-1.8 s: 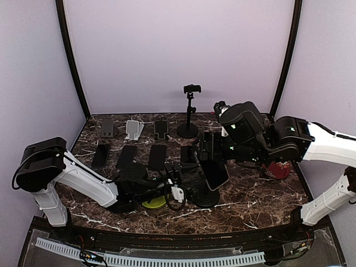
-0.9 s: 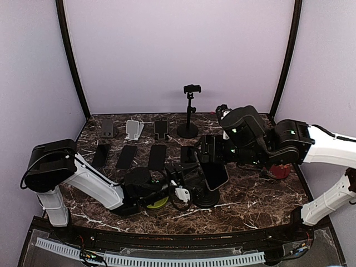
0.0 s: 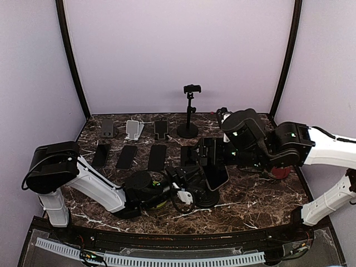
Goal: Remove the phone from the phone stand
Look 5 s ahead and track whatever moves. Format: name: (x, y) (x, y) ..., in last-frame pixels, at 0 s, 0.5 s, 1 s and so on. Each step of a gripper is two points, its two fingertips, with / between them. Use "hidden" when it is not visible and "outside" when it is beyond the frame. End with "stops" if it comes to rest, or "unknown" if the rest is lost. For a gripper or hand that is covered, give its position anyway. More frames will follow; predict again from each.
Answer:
robot's right gripper: (193, 149)/(220, 149) (192, 158)/(220, 152) (194, 161)/(219, 152) (195, 162)/(221, 153) (199, 162)/(222, 152) stops

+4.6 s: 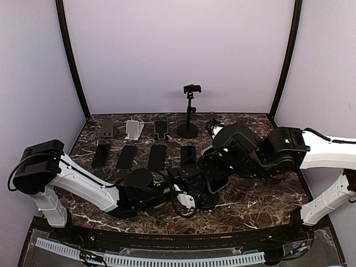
black smartphone with light edge: (214, 169) (213, 169) (211, 170) (210, 170) (208, 170) (207, 170) (207, 170) (205, 167) (205, 156) (220, 132) (237, 118)
robot's left gripper: (205, 171)/(206, 178) (203, 171)/(204, 178) (200, 171)/(202, 178) (199, 171)/(200, 178) (195, 170)/(196, 178) (195, 169)/(196, 176) (196, 168)/(197, 175) (196, 168)/(197, 175) (194, 163)/(199, 188) (188, 160)/(195, 187) (174, 145)/(188, 173)
robot's right gripper: (200, 162)/(222, 153) (199, 163)/(221, 153) (197, 164)/(219, 153) (196, 164)/(217, 153) (194, 165)/(215, 153) (193, 167)/(213, 154) (192, 168)/(211, 155) (188, 163)/(206, 151) (188, 153)/(207, 141) (206, 117)/(226, 111) (231, 101)/(252, 100)

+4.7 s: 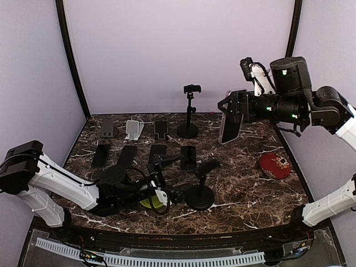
black smartphone with light edge: (231, 117) (242, 118) (233, 130) (226, 143) (222, 152) (221, 154) (221, 155) stops
robot's left gripper: (182, 155)/(192, 183) (164, 136)/(183, 162) (140, 123)/(164, 139) (134, 127)/(158, 138) (133, 129)/(157, 140) (130, 132)/(153, 143) (127, 132)/(150, 142) (125, 133)/(149, 143) stops
robot's right gripper: (220, 104)/(240, 102) (231, 106)/(251, 105) (222, 122)/(240, 120) (216, 134)/(233, 132) (211, 146)/(227, 144) (212, 145)/(228, 145) (211, 148)/(227, 148) (211, 152)/(227, 152) (212, 153)/(227, 153) (212, 153)/(228, 152) (214, 151)/(229, 150)

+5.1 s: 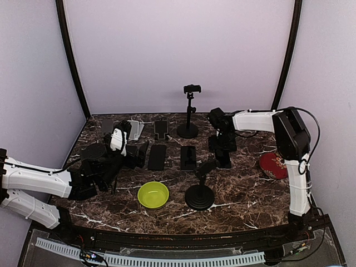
robot's left gripper: (124, 132)/(148, 142) (124, 132)/(148, 142) (125, 133)/(149, 143) (129, 130)/(153, 142) (131, 131)/(154, 142) (129, 124)/(151, 131) (130, 124)/(151, 130) (130, 124)/(151, 129) stops
robot's right gripper: (214, 151)/(229, 151) (211, 150)/(230, 151) (211, 144)/(231, 146) (217, 128)/(237, 131) (231, 128)/(251, 129) (239, 141)/(258, 140) (225, 176)/(242, 165) (215, 189)/(230, 175) (203, 187)/(217, 172) (199, 180)/(213, 169) (198, 175)/(209, 167)

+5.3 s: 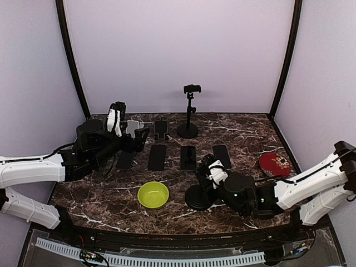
black round-base phone stand: (202, 185) (202, 184) (203, 175) (216, 147) (224, 127) (224, 116) (220, 111) (219, 114) (218, 115) stops
robot's left gripper: (127, 123)/(148, 129) (126, 124)/(147, 129) (126, 124)/(147, 130) (126, 126)/(147, 132) (124, 126)/(145, 132) (122, 131)/(143, 137) (120, 131)/(142, 137) stops
robot's right gripper: (198, 176)/(205, 171) (198, 174)/(202, 171) (202, 161)/(206, 159) (220, 132)/(224, 131) (227, 113)/(231, 113) (226, 103)/(229, 103) (221, 99)/(224, 99) (219, 105)/(222, 104) (220, 105)/(223, 104) (217, 106)/(222, 105) (214, 111)/(226, 109)

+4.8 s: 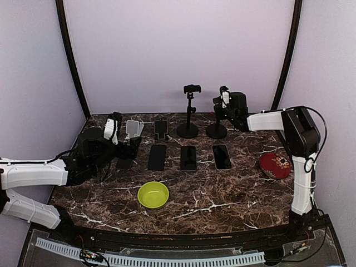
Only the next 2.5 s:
robot's left gripper: (119, 132)/(140, 138) (120, 132)/(140, 138) (127, 132)/(147, 137) (126, 129)/(144, 129) (119, 149)/(137, 146) (117, 157)/(134, 154)
robot's right gripper: (215, 107)/(224, 106) (213, 116)/(227, 113) (220, 113)/(237, 111) (226, 116)/(245, 115) (231, 141)/(250, 140) (234, 151)/(252, 150)

